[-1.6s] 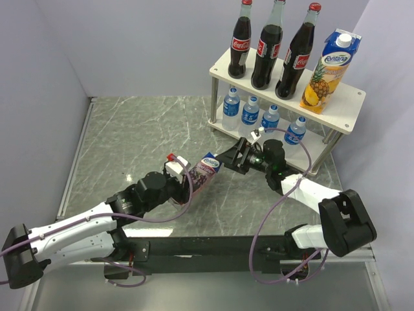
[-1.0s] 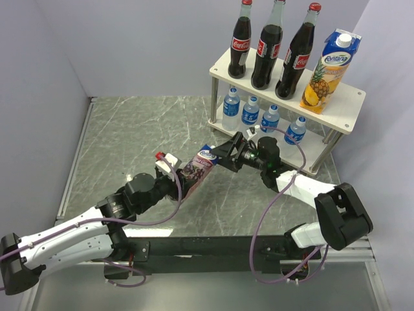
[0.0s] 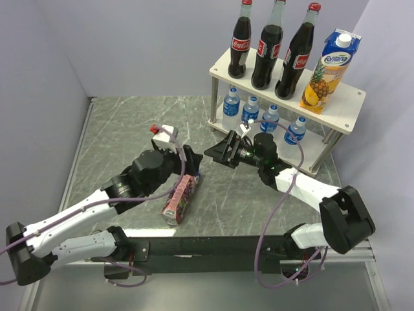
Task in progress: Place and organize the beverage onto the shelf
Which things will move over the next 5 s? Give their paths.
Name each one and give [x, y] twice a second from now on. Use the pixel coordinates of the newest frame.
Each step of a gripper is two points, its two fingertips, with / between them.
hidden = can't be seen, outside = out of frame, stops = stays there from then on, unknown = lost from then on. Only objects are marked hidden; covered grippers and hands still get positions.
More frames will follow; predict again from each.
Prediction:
purple grape juice carton: [182, 196] [182, 196] [182, 197] [183, 195] [185, 193] [193, 198] [200, 199] [201, 197] [219, 203] [232, 206] [237, 208]
robot's left gripper: [181, 149]/[201, 155] [175, 180]/[196, 183] [175, 189]/[195, 194] [179, 188]/[191, 193] [184, 186]/[194, 194] [199, 191]/[204, 203] [203, 193]/[206, 206] [205, 190]/[209, 203] [209, 176]/[213, 201] [210, 176]/[213, 203] [233, 190]/[226, 214]
robot's right gripper: [205, 152]/[213, 158] [214, 155]/[224, 154] [217, 153]/[226, 151] [218, 154]/[227, 153] [215, 163]/[222, 156] [222, 176]/[221, 156] [217, 202]/[212, 180] [212, 198]/[210, 183] [225, 204]/[223, 188] [243, 207]/[234, 191] [250, 208]/[238, 194]

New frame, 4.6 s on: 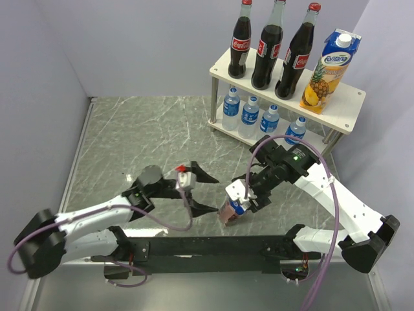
purple grape juice carton: [235, 207] [238, 208] [238, 208] [237, 209] [234, 210] [232, 208] [240, 193] [245, 193] [233, 204] [231, 203] [224, 197]
robot's left gripper: [218, 183]/[218, 209] [237, 192]/[227, 214] [244, 201]/[231, 221] [248, 208]/[234, 222] [245, 210]/[229, 222] [241, 209]/[225, 220] [250, 190]/[237, 202] [251, 185]/[244, 200] [236, 200]/[233, 214] [231, 199]/[231, 213] [218, 194]/[222, 206]
robot's right gripper: [248, 209]/[237, 193] [250, 209]/[238, 195] [251, 209]/[238, 195] [253, 211]/[240, 196] [250, 212]/[238, 196] [245, 210]/[234, 194] [251, 195]/[244, 177] [259, 195]/[255, 176] [248, 203]/[243, 182] [245, 197]/[240, 174] [231, 182]/[234, 159]

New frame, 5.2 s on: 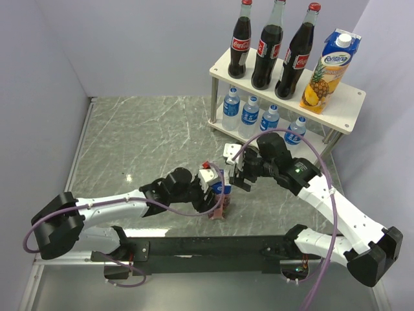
purple grape juice carton: [221, 194] [223, 192] [225, 190] [228, 189] [228, 188] [227, 188] [229, 187] [231, 185] [234, 185] stops
robot's left gripper: [214, 194]/[220, 206] [216, 193]/[225, 205] [220, 189]/[230, 201] [222, 185]/[235, 202] [229, 177]/[240, 198] [230, 181]/[239, 202] [231, 181]/[240, 200] [233, 182]/[240, 196] [231, 178]/[242, 189] [230, 180]/[247, 195] [229, 183]/[246, 200]
robot's right gripper: [229, 182]/[233, 161] [229, 184]/[234, 162] [236, 178]/[245, 158] [237, 178]/[246, 159] [237, 178]/[245, 159] [237, 179]/[244, 160] [239, 178]/[246, 159] [241, 173]/[251, 155] [250, 161]/[266, 146] [249, 169]/[264, 153] [253, 172]/[268, 157]

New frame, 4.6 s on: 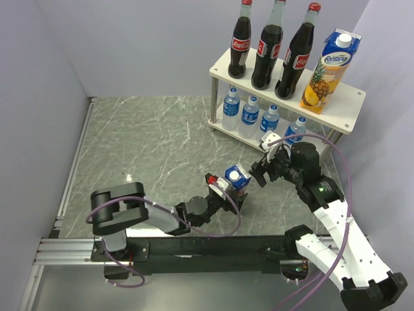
purple grape juice carton: [236, 184] [235, 185] [234, 186] [235, 187] [235, 187] [235, 187] [234, 187] [231, 187] [236, 186] [264, 173] [289, 154]
robot's left gripper: [229, 178]/[247, 193] [230, 187]/[245, 207] [221, 184]/[238, 202] [208, 173]/[226, 190] [181, 169]/[202, 184] [173, 168]/[194, 183] [173, 168]/[194, 183] [174, 168]/[195, 183] [171, 167]/[193, 182] stops
robot's right gripper: [250, 171]/[264, 155] [254, 173]/[270, 159] [246, 173]/[260, 160] [255, 157]/[273, 142] [245, 188]/[259, 170] [232, 193]/[246, 176] [224, 195]/[238, 179] [221, 192]/[231, 178] [227, 198]/[235, 182] [254, 178]/[265, 161] [284, 160]/[300, 143]

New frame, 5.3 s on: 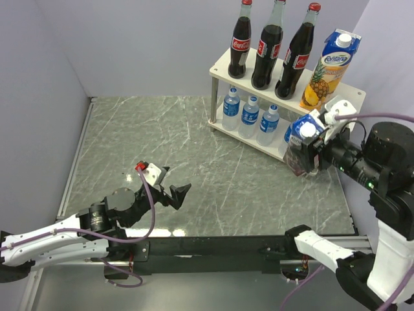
purple grape juice carton: [305, 142] [323, 124] [340, 110] [349, 100] [357, 92] [362, 86] [362, 81] [361, 82] stops
robot's left gripper: [170, 168]/[191, 184] [172, 169]/[193, 186] [174, 170]/[194, 187] [176, 171]/[195, 189] [177, 172]/[196, 190] [178, 172]/[196, 191] [177, 172]/[195, 192] stops
robot's right gripper: [291, 144]/[311, 130] [310, 123]/[334, 112] [329, 106]/[357, 99] [339, 96]/[367, 92] [352, 85]/[377, 85] [358, 78]/[381, 78] [356, 74]/[377, 73] [354, 76]/[376, 74] [354, 78]/[375, 75] [353, 78]/[374, 76] [350, 78]/[371, 75]

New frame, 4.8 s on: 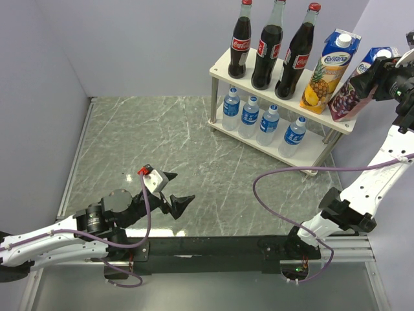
robot's right gripper: [352, 78]/[373, 76] [350, 78]/[371, 75] [349, 73]/[373, 69] [349, 71]/[374, 66] [348, 71]/[372, 64] [349, 72]/[371, 65] [351, 74]/[371, 65] [350, 76]/[369, 66] [349, 77]/[368, 67] [351, 78]/[370, 69] [344, 81]/[366, 71]

